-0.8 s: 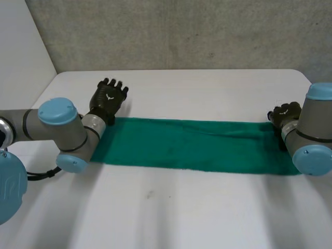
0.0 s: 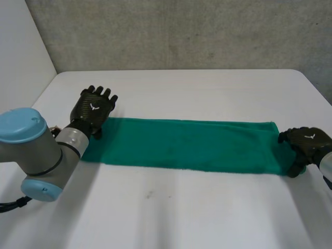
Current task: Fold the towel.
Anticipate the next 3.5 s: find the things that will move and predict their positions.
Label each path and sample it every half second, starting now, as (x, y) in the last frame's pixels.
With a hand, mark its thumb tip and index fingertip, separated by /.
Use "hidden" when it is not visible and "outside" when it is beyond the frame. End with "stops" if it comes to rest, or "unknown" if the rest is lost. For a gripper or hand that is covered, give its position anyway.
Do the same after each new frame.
green towel: (193, 146) (187, 148) (180, 150) (174, 152) (176, 154) (168, 157) (162, 160) (161, 161)
left robot hand: (98, 136)/(115, 97) (100, 135)/(117, 93) (103, 134)/(119, 90) (105, 133)/(121, 86) (124, 167)/(134, 123) (112, 166)/(119, 120) (128, 153)/(133, 106) (140, 154)/(143, 107)
right robot hand: (292, 174)/(281, 140) (253, 166)/(237, 129) (214, 157)/(193, 119) (175, 148)/(149, 109) (215, 161)/(205, 131) (173, 168)/(166, 154) (166, 158)/(153, 130) (194, 143)/(179, 101)

